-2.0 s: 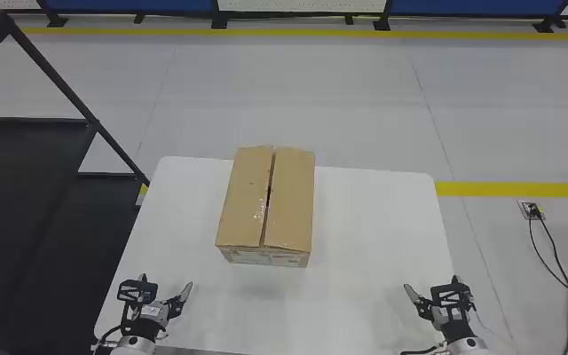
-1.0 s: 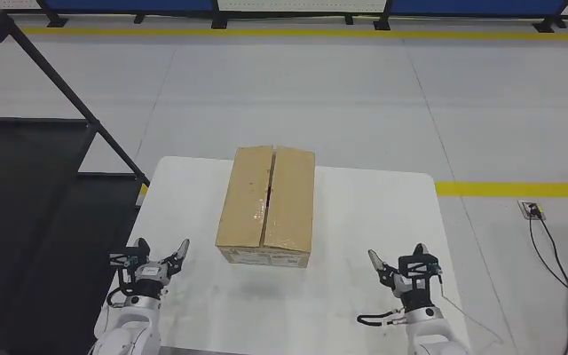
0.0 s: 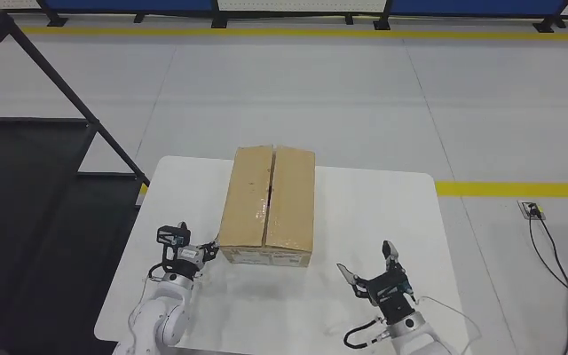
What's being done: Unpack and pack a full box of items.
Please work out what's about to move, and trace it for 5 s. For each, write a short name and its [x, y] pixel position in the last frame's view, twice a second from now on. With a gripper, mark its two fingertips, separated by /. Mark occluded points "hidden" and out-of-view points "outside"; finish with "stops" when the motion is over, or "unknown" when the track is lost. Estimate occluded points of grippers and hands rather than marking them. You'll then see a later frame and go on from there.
brown cardboard box: [268, 207] [281, 208] [282, 208] [283, 208] [284, 208] [283, 212] [284, 223] [286, 222] [290, 218] stops
small dark bottle with white cap: hidden hidden hidden hidden [287, 205] [287, 209] [288, 220] hidden hidden hidden hidden
robot's left gripper: [179, 224]/[226, 233] [203, 228]/[249, 243] [207, 233]/[254, 249] [175, 239]/[224, 247] [163, 241]/[214, 246] [164, 238]/[215, 244] [196, 247]/[242, 271] [215, 251]/[258, 279] [239, 250]/[281, 284] [257, 245]/[298, 280] [175, 236]/[224, 252]
robot's right gripper: [333, 268]/[386, 241] [313, 267]/[360, 230] [298, 257]/[340, 221] [297, 248]/[333, 216] [301, 230]/[314, 219] [309, 228]/[310, 227] [318, 236]/[321, 233] [303, 268]/[348, 230] [324, 282]/[378, 243] [337, 278]/[394, 246] [307, 291]/[355, 258]

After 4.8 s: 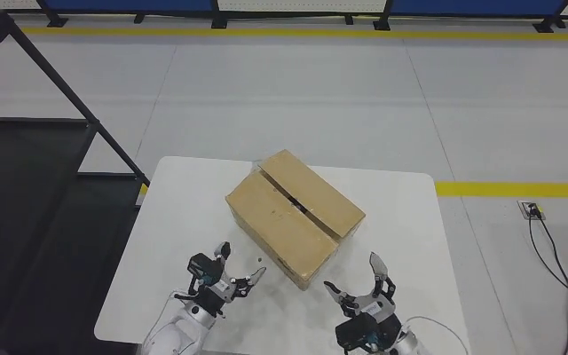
brown cardboard box: [294, 217] [294, 217] [296, 212] [300, 209] [302, 207] [302, 207] [303, 207] [305, 208] [309, 211] stops
robot's left gripper: [222, 241]/[266, 270] [151, 234]/[201, 240] [147, 233]/[196, 238] [150, 227]/[199, 232] [153, 231]/[204, 238] [164, 201]/[212, 205] [195, 184]/[239, 194] [209, 190]/[251, 201] [214, 195]/[255, 207] [209, 201]/[250, 211] [199, 203]/[242, 212]
robot's right gripper: [321, 286]/[374, 253] [293, 291]/[337, 260] [308, 274]/[358, 252] [328, 259]/[382, 243] [329, 256]/[389, 238] [334, 241]/[391, 222] [357, 232]/[404, 216] [361, 225]/[401, 211] [368, 214]/[388, 203] [366, 207]/[380, 204] [361, 203]/[366, 203]

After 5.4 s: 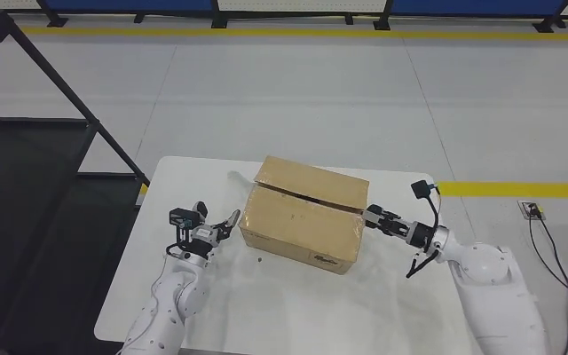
brown cardboard box: [305, 215] [306, 216] [311, 220] [316, 225] [316, 229] [315, 228] [313, 234] [312, 239] [312, 239] [312, 237] [313, 233]
robot's left gripper: [197, 203]/[240, 212] [206, 202]/[249, 214] [215, 207]/[257, 223] [216, 212]/[257, 230] [212, 214]/[253, 232] [199, 206]/[242, 220] [211, 207]/[252, 235] [225, 233]/[259, 275] [223, 231]/[258, 269] [221, 229]/[256, 266] [220, 226]/[255, 261]
robot's right gripper: [360, 212]/[364, 212] [360, 223]/[365, 223] [357, 228]/[362, 227] [354, 233]/[354, 233] [354, 240]/[354, 240] [362, 256]/[358, 238] [364, 319]/[351, 270] [384, 299]/[360, 270] [384, 258]/[362, 250] [370, 202]/[357, 220] [364, 155]/[361, 171]

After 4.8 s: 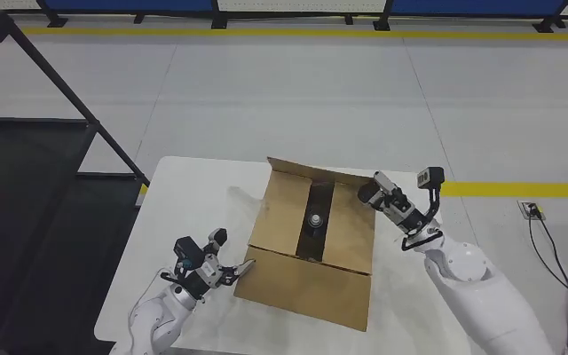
robot's left gripper: [220, 227]/[255, 262] [221, 227]/[256, 263] [227, 233]/[259, 272] [221, 233]/[255, 271] [191, 213]/[234, 233] [216, 218]/[257, 243] [222, 222]/[262, 251] [207, 224]/[250, 254] [209, 224]/[258, 256] [200, 215]/[251, 237] [178, 216]/[230, 231]
robot's right gripper: [378, 173]/[362, 187] [348, 142]/[361, 159] [335, 147]/[358, 166] [323, 151]/[338, 167] [303, 210]/[318, 216] [291, 213]/[312, 223] [286, 210]/[302, 224] [282, 200]/[289, 216] [256, 198]/[264, 207] [247, 206]/[254, 211] [282, 212]/[280, 210]

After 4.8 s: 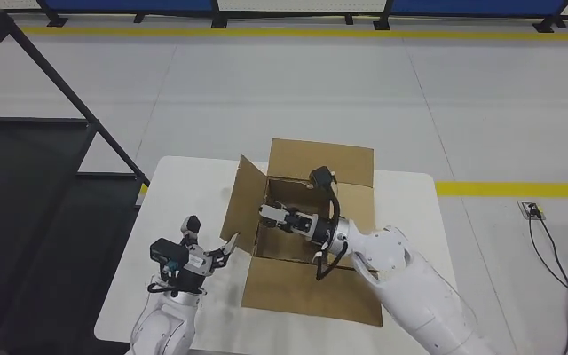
robot's left gripper: [188, 216]/[240, 234] [169, 218]/[220, 230] [170, 219]/[220, 233] [160, 211]/[213, 225] [176, 192]/[237, 220] [282, 196]/[329, 228] [290, 208]/[334, 237] [320, 238]/[354, 246] [335, 239]/[371, 249] [367, 228]/[410, 252] [395, 243]/[441, 271]
robot's right gripper: [263, 210]/[265, 211] [311, 227]/[306, 215] [339, 242]/[330, 222] [352, 243]/[345, 222] [385, 246]/[370, 222] [458, 272]/[428, 232] [463, 268]/[431, 229] [490, 278]/[457, 233] [500, 281]/[464, 235] [528, 281]/[486, 235] outside/[526, 249]

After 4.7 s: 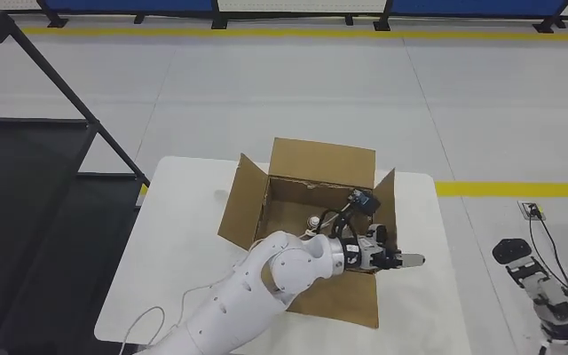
small dark bottle with white cap: [314, 227] [314, 227] [314, 227] hidden [314, 227] [314, 227] [314, 227] hidden hidden hidden [359, 206]
robot's left gripper: [382, 233]/[426, 261] [397, 248]/[444, 275] [397, 256]/[445, 280] [411, 234]/[458, 266] [302, 206]/[338, 243] [188, 226]/[198, 249] [177, 231]/[186, 249] [144, 226]/[137, 229] stops
robot's right gripper: [551, 284]/[505, 239] outside/[531, 252] outside/[545, 251] outside/[547, 247] [457, 285]/[454, 226] [314, 253]/[352, 211] [304, 258]/[339, 213] [288, 239]/[317, 201] [296, 237]/[322, 209] [297, 220]/[305, 211] [354, 204]/[368, 196]

